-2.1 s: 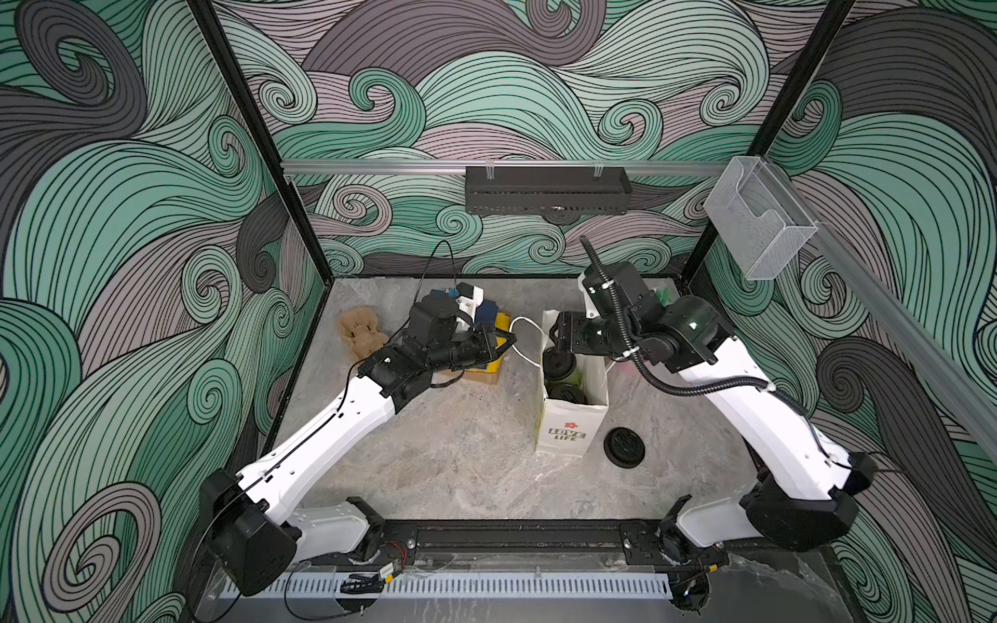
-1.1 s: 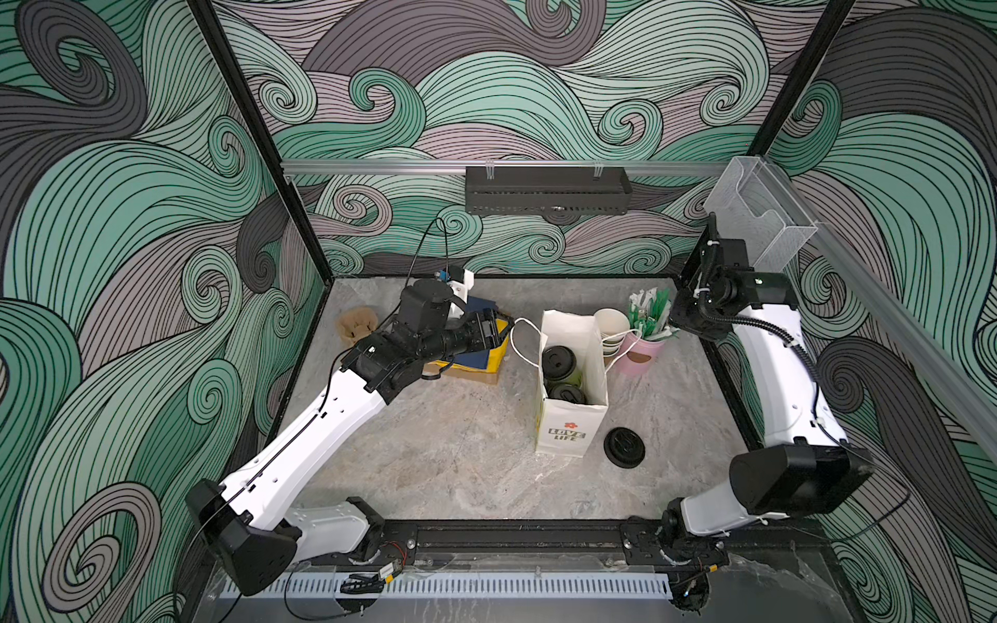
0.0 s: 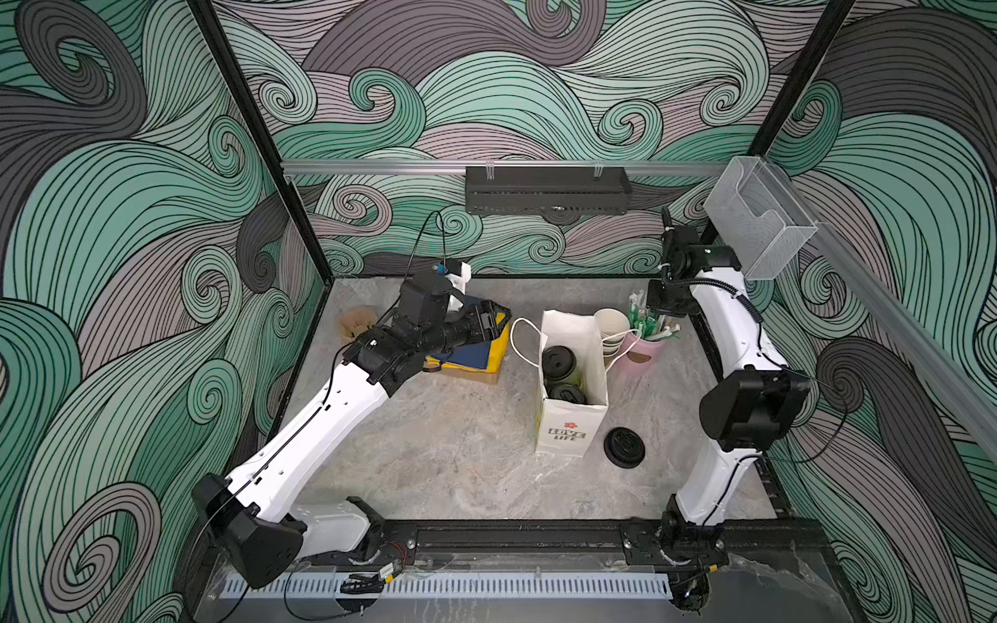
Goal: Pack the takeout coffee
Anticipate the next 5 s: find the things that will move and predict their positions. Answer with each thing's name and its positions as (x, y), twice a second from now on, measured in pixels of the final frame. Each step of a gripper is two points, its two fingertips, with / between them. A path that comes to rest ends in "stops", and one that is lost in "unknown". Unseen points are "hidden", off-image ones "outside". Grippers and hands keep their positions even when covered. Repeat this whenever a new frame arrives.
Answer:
white wrapped straw: (661, 319) (661, 318) (661, 316) (675, 310) (689, 304) (697, 300) (669, 305) (618, 303) (599, 308) (576, 302) (556, 297)
robot's left gripper: (486, 318)/(510, 313) (486, 318)/(509, 313) (485, 316)/(508, 311) (485, 316)/(508, 311) (484, 315)/(508, 312) (484, 288)/(509, 293) (526, 264)/(550, 294) (581, 292)/(592, 335) (574, 297)/(577, 311) (572, 309)/(573, 312) (542, 295)/(543, 296)
robot's right gripper: (660, 311)/(667, 312) (662, 314)/(667, 315) (667, 306)/(669, 306) (679, 296)/(681, 297) (696, 291)/(698, 291) (735, 286)/(736, 287) (710, 295)/(711, 295) (650, 292)/(650, 292) (628, 293)/(629, 293) (626, 275)/(637, 278) (613, 288)/(626, 288)

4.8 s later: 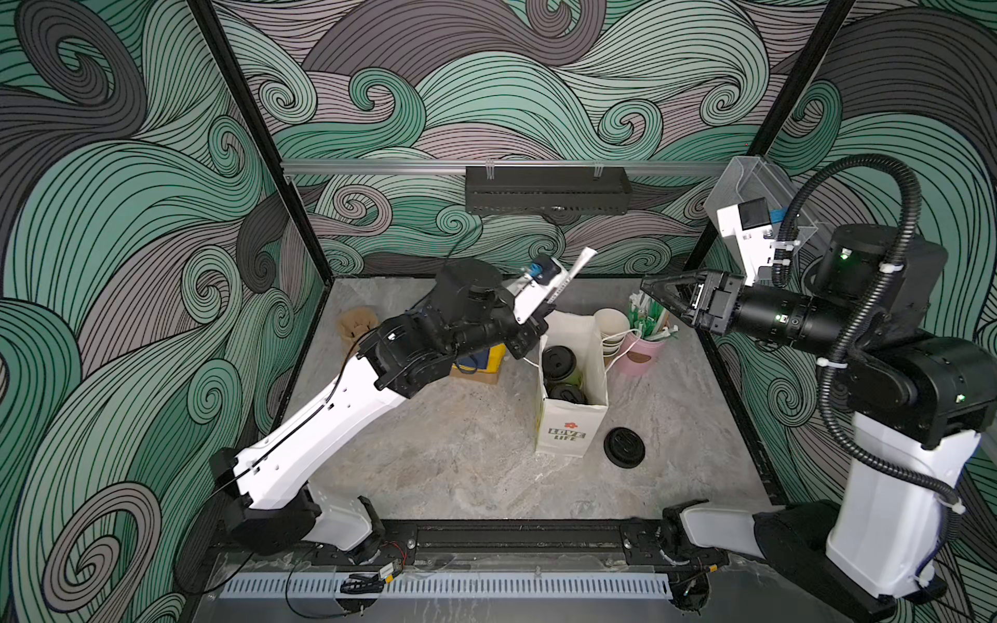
white wrapped straw: (558, 290) (553, 308) (555, 308) (566, 307) (576, 319) (565, 343) hidden hidden hidden hidden hidden
robot's left gripper: (550, 304)/(551, 305) (564, 311)/(565, 311) (566, 309)/(567, 309) (558, 310)/(571, 309) (485, 310)/(508, 303) (487, 331)/(511, 322) (491, 334)/(514, 324) (490, 329)/(512, 319) (487, 327)/(510, 318) stops
robot's right gripper: (641, 281)/(653, 283) (561, 288)/(574, 288) (548, 287)/(555, 287) (552, 287)/(552, 287) (582, 286)/(583, 286) (563, 339)/(564, 339) (554, 350)/(554, 351) (567, 323)/(584, 326) (658, 334)/(674, 343) (652, 310)/(665, 315) (677, 292)/(691, 297)

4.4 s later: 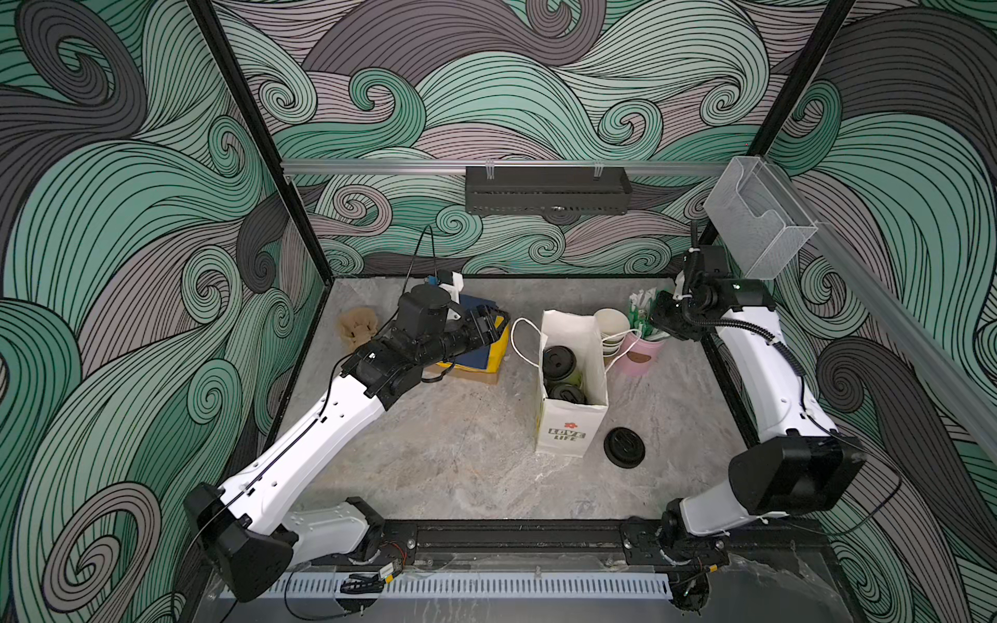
wooden stir stick: hidden hidden hidden (664, 318) (666, 313) (670, 305) (679, 294) (688, 283) (640, 322) (594, 355) (572, 368)
robot's left gripper: (485, 326)/(507, 316) (483, 324)/(505, 314) (479, 323)/(501, 312) (480, 323)/(501, 312) (479, 322)/(500, 311) (481, 321)/(502, 311) (481, 300)/(505, 297) (494, 277)/(518, 283) (488, 293)/(512, 293) (479, 303)/(503, 300) (459, 320)/(483, 312)
robot's right gripper: (649, 320)/(662, 326) (675, 292)/(691, 298) (671, 295)/(682, 299) (672, 296)/(678, 299) (675, 300)/(675, 300) (695, 284)/(696, 284) (750, 264)/(750, 264) (764, 255)/(765, 255) (686, 275)/(686, 275) (612, 318)/(612, 319) (567, 341)/(567, 342)

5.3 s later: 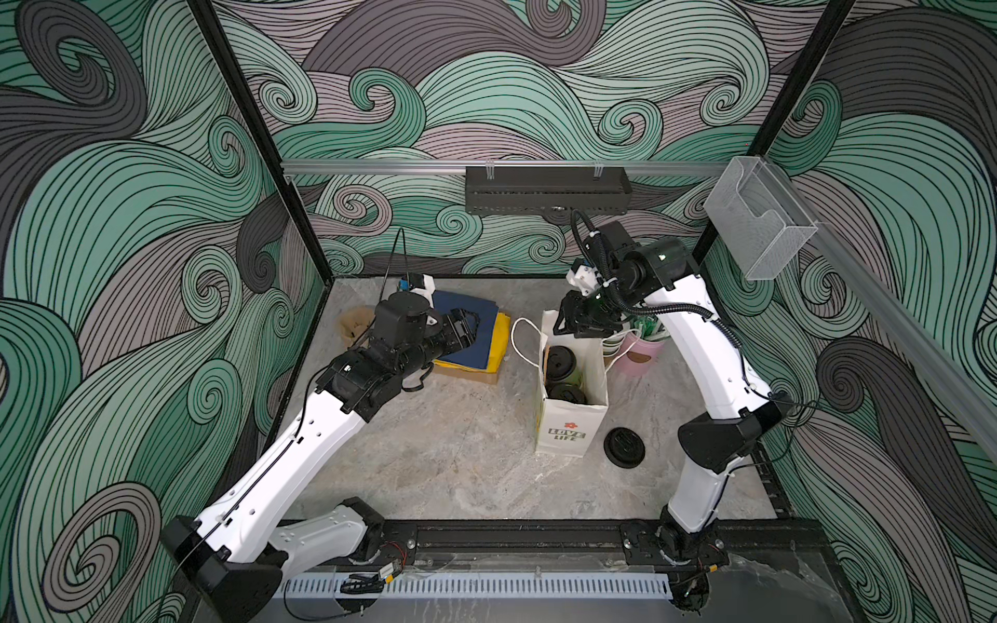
robot's left gripper: (452, 325)/(477, 316) (418, 337)/(437, 323) (407, 361)/(421, 347) (409, 351)/(423, 336) (412, 340)/(423, 329) (415, 337)/(423, 328) (419, 343)/(423, 339) (423, 333)/(424, 332) (426, 298)/(427, 297) (421, 270)/(421, 268) (413, 282)/(413, 280)
robot's right gripper: (555, 332)/(574, 335) (618, 303)/(637, 305) (605, 296)/(625, 300) (602, 297)/(622, 300) (600, 298)/(620, 301) (598, 299)/(618, 302) (599, 300)/(618, 304) (602, 304)/(621, 307) (599, 300)/(618, 304) (543, 278)/(566, 274) (453, 330)/(481, 302)

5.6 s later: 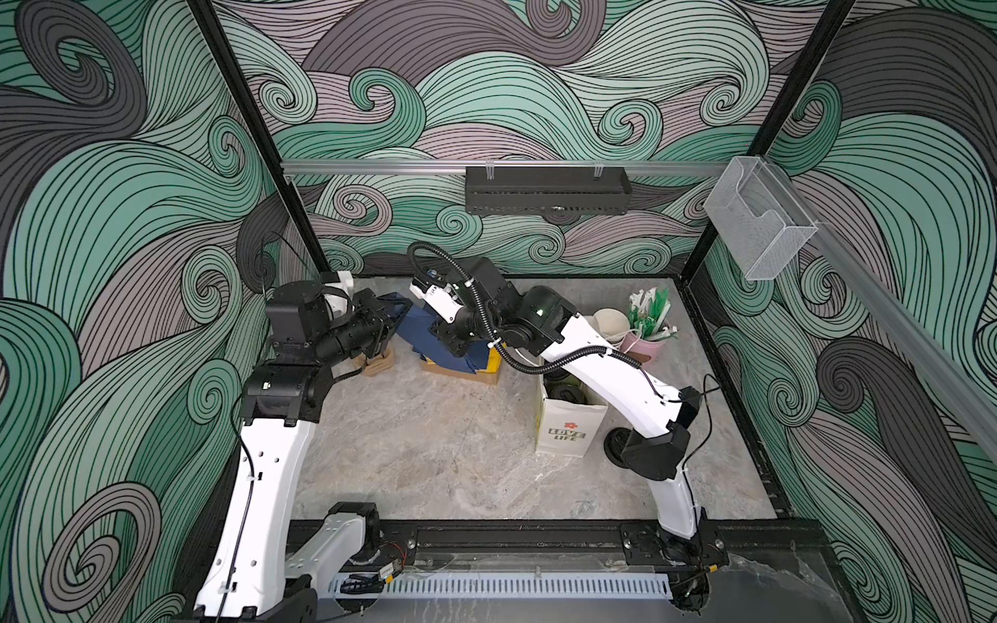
dark blue napkin: (439, 332) (438, 332) (459, 323) (471, 319) (467, 319) (464, 328) (463, 345) (456, 352) (446, 359) (448, 385) (451, 398)
robot's left gripper: (410, 304)/(411, 303) (369, 294)/(388, 273) (427, 312)/(452, 327) (455, 324)/(479, 355) (466, 333)/(483, 354) (435, 335)/(452, 326) (442, 350)/(448, 314) (444, 338)/(444, 333) (435, 339)/(435, 337) (431, 361)/(431, 360) (433, 371)/(433, 369)
robot's right gripper: (430, 330)/(437, 322) (439, 328)/(439, 327) (480, 307)/(480, 307) (461, 323)/(461, 323) (442, 324)/(442, 324) (461, 330)/(462, 330) (444, 349)/(444, 348) (442, 359)/(445, 357) (474, 362)/(498, 336) (447, 404)/(468, 366) (426, 405)/(446, 367)

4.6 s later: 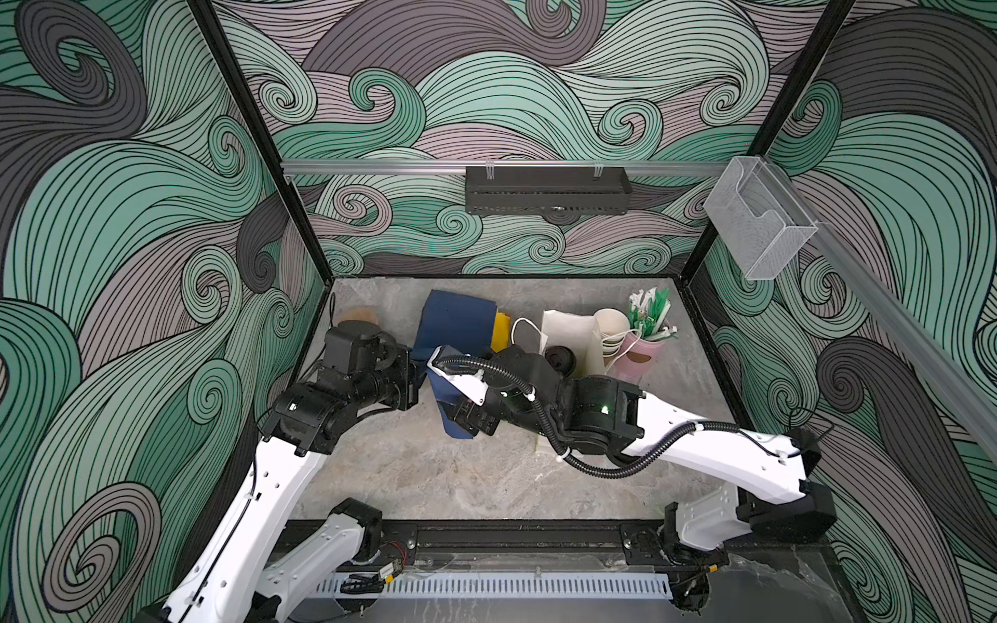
dark blue napkin: (449, 389) (452, 400) (447, 394) (480, 382) (549, 350) (573, 356) (568, 372) stops
robot's left gripper: (431, 364)/(431, 363) (433, 373)/(433, 371) (432, 377)/(432, 367) (386, 339)/(396, 305) (405, 334)/(425, 308) (406, 340)/(427, 314) (408, 345)/(429, 319) (411, 348)/(432, 322) (419, 349)/(440, 324) (419, 349)/(440, 324) (427, 348)/(450, 324)
robot's right gripper: (440, 401)/(461, 362) (428, 404)/(446, 369) (437, 387)/(438, 384) (488, 363)/(488, 363) (606, 313)/(607, 312) (574, 348)/(575, 348) (567, 364)/(568, 364) (562, 360)/(582, 356) (566, 365)/(567, 364) (558, 376)/(573, 375) (575, 335)/(601, 335)

